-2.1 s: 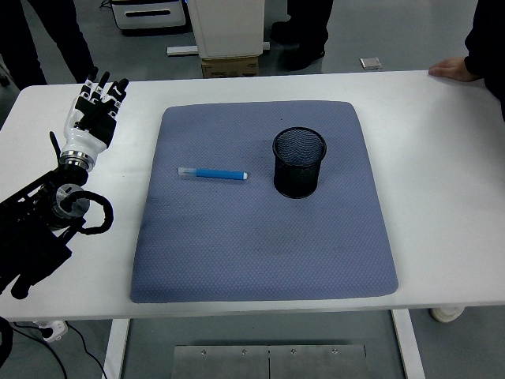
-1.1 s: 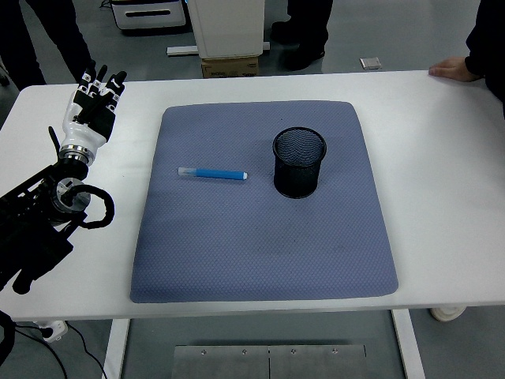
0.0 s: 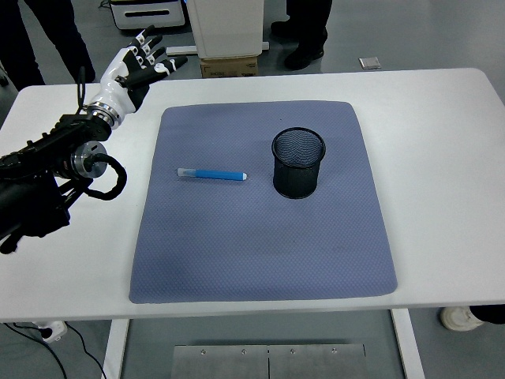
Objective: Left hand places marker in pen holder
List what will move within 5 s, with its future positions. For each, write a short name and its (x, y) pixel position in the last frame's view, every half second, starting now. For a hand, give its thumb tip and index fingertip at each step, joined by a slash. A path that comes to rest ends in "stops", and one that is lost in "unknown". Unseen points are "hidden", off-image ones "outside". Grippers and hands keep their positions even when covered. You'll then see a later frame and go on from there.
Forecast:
black and white robot hand: (186, 59)/(152, 27) (211, 128)/(206, 69) (210, 178)/(236, 114) (196, 186)/(230, 125) (201, 191)/(237, 134) (201, 197)/(236, 141) (208, 196)/(241, 145) (209, 188)/(232, 165) (210, 181)/(230, 168) (212, 179)/(230, 169) (214, 179)/(229, 171)

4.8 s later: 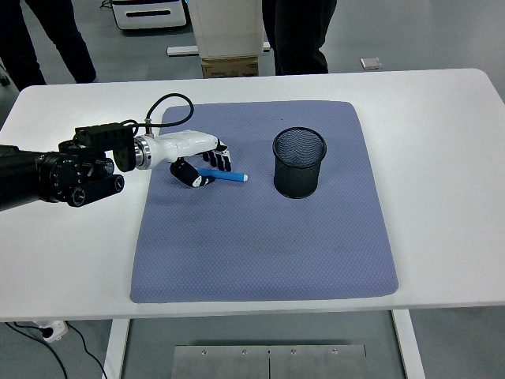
blue marker: (214, 174) (215, 173) (213, 171) (213, 152) (229, 114) (256, 74) (291, 53) (318, 74) (333, 110) (322, 131) (303, 156)
black and white robot hand: (214, 179)/(230, 171) (215, 178)/(228, 172) (213, 176)/(225, 172) (215, 158)/(226, 153) (232, 121)/(243, 112) (259, 81)/(268, 68) (290, 60)/(297, 41) (319, 80)/(323, 58) (336, 115)/(339, 95) (332, 130)/(334, 102) (335, 131)/(334, 75)
human hand on the left: outside outside (260, 2)/(256, 3) outside outside (288, 13)/(282, 17) outside (281, 25)/(273, 31) (251, 38)/(244, 42) outside outside

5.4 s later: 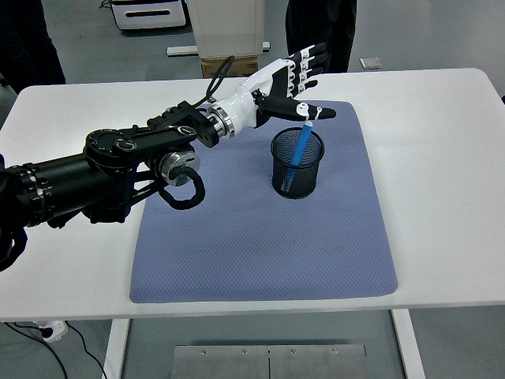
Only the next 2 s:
black and white robot hand: (335, 114)/(327, 45) (293, 71)/(274, 5) (219, 58)/(188, 9) (172, 70)/(135, 36) (163, 97)/(127, 68)

